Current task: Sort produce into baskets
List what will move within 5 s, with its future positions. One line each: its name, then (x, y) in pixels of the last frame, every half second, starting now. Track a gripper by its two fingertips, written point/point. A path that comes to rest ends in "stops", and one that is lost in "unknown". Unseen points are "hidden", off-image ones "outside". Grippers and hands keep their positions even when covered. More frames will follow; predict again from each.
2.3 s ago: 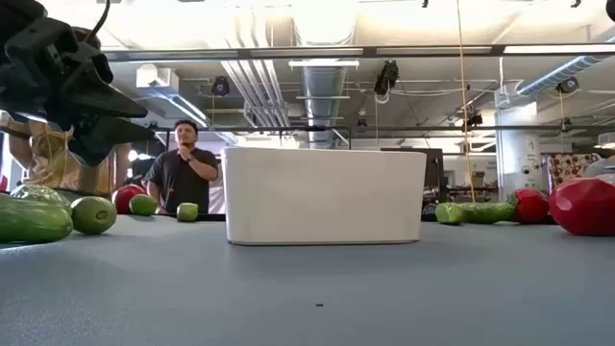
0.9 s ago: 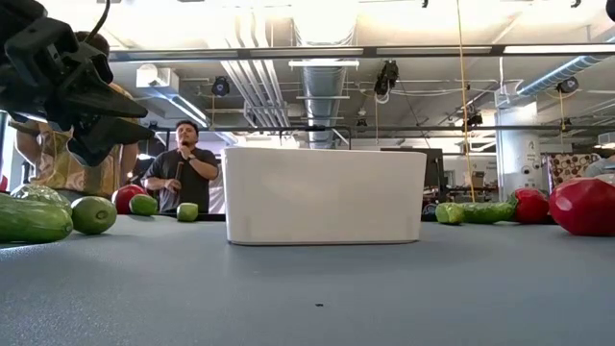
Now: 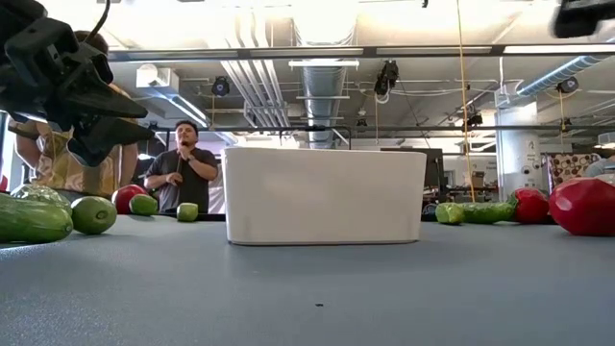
large red fruit: (586, 207) (586, 207) (586, 207) (586, 207) (586, 207) (586, 207) (578, 186) (563, 152) (511, 133) (401, 138) (335, 140)
robot's right gripper: outside (501, 46)/(501, 47) (464, 61)/(464, 61) (481, 52)/(477, 64) (576, 98)/(536, 106) outside/(563, 173) outside/(563, 209) outside/(580, 202) (501, 91)/(465, 104) (322, 71)/(319, 93) (361, 205)/(358, 202)

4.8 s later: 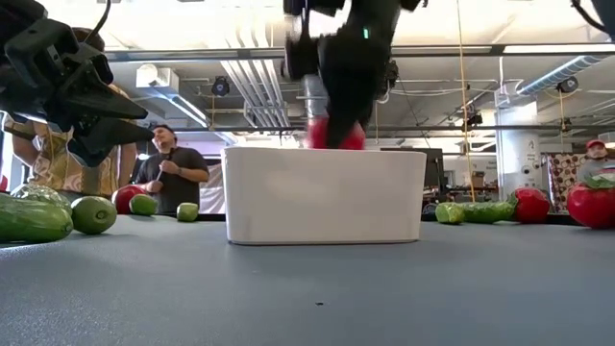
red tomato with green leaves: (593, 204) (593, 204) (593, 204) (593, 204) (592, 205) (557, 179) (483, 135) (370, 113) (369, 160) (375, 170) hidden
robot's right gripper: (333, 160)/(335, 167) (369, 219)/(362, 211) (408, 129)/(402, 129) (543, 165)/(560, 157) outside (610, 217)/(610, 204) (456, 118)/(469, 129) (354, 120)/(370, 142) (363, 183)/(380, 188) (359, 163)/(384, 171) (355, 87)/(386, 95)

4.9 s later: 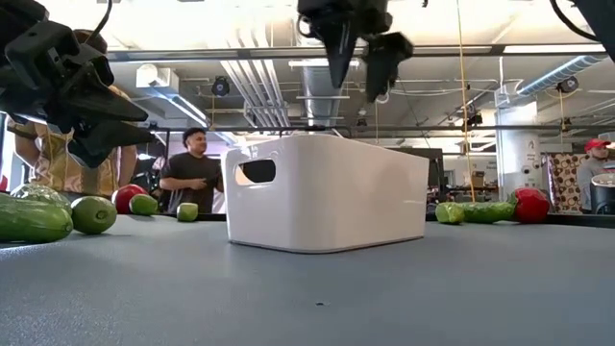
white plastic basket: (325, 194) (325, 194) (325, 194) (323, 195) (320, 196) (320, 196) (332, 196) (353, 195) stops
red tomato with green leaves: hidden hidden hidden (303, 197) (305, 197) (305, 197) (315, 197) (332, 196) stops
robot's right gripper: (341, 90)/(372, 102) (328, 78)/(358, 96) (387, 175)/(408, 168) (338, 183)/(360, 178) (280, 145)/(304, 158) (255, 148)/(278, 159) (353, 174)/(364, 176) (378, 158)/(390, 161) (438, 127)/(447, 118) (529, 169)/(515, 161) (545, 194)/(521, 187)

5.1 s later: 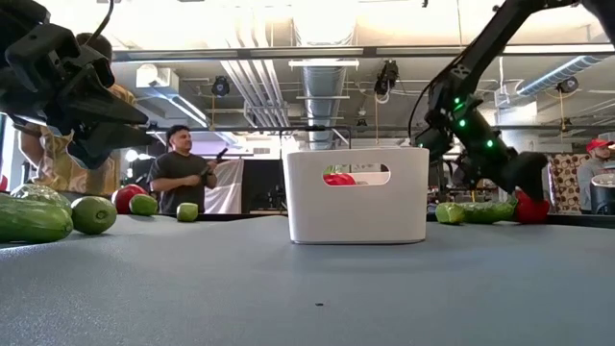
red tomato: (529, 206) (527, 193) (508, 168) (414, 95) (377, 151) (372, 166) (368, 180) (369, 188) (370, 195) stops
robot's left gripper: (151, 139)/(146, 123) (151, 139)/(146, 123) (151, 139)/(146, 123) (151, 139)/(146, 123) (151, 139)/(146, 123) (151, 140)/(146, 123) (151, 140)/(146, 123) (151, 140)/(146, 123) (151, 140)/(146, 123) (162, 116)/(158, 98) (166, 43)/(160, 18)
robot's right gripper: (545, 199)/(520, 192) (553, 213)/(528, 208) (527, 174)/(515, 169) (404, 95)/(408, 113) (365, 160)/(373, 166) (364, 199)/(370, 191) (356, 179)/(364, 174) (360, 184)/(371, 171) (345, 134)/(359, 130) (311, 97)/(332, 114) (303, 89)/(328, 107)

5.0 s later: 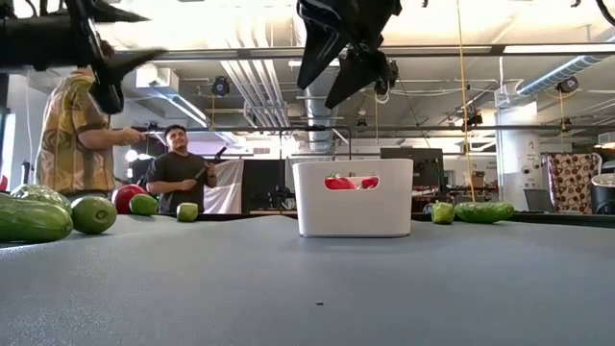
robot's left gripper: (166, 43)/(160, 18) (145, 64)/(158, 55) (128, 75)/(140, 77) (130, 95)/(147, 96) (125, 114)/(142, 121) (109, 152)/(134, 160) (106, 168)/(134, 174) (89, 172)/(120, 185) (96, 149)/(119, 159) (100, 150)/(125, 160) (119, 160)/(155, 165)
robot's right gripper: (303, 89)/(328, 107) (285, 50)/(309, 71) (289, 47)/(313, 69) (290, 44)/(315, 68) outside/(336, 35) outside/(370, 1) (369, 22)/(369, 42) (348, 47)/(349, 63) (332, 49)/(336, 64) (321, 56)/(326, 70) (323, 61)/(328, 75)

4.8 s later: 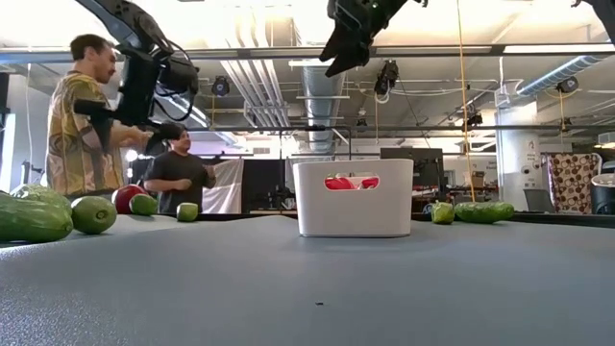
red apple: (129, 200) (130, 200) (130, 200) (130, 200) (128, 200) (133, 200) (141, 200) (158, 201) (187, 204) (208, 205) (208, 205)
green lime: (143, 205) (143, 205) (143, 205) (158, 208) (182, 212) (186, 213) (186, 213) (186, 213) (196, 213) (202, 212) (202, 212)
robot's left gripper: (113, 157)/(145, 164) (120, 178)/(155, 182) (116, 196)/(148, 196) (114, 200)/(145, 201) (116, 201)/(148, 203) (115, 202)/(140, 204) (135, 203)/(161, 207) (146, 194)/(172, 198) (169, 169)/(191, 171) (178, 140)/(193, 138) (204, 145)/(225, 146)
robot's right gripper: (321, 60)/(326, 74) (335, 68)/(338, 82) (339, 69)/(339, 83) (342, 73)/(343, 86) (345, 75)/(346, 89) (351, 81)/(352, 97) (350, 79)/(352, 95) (347, 79)/(349, 94) (350, 79)/(353, 96) stops

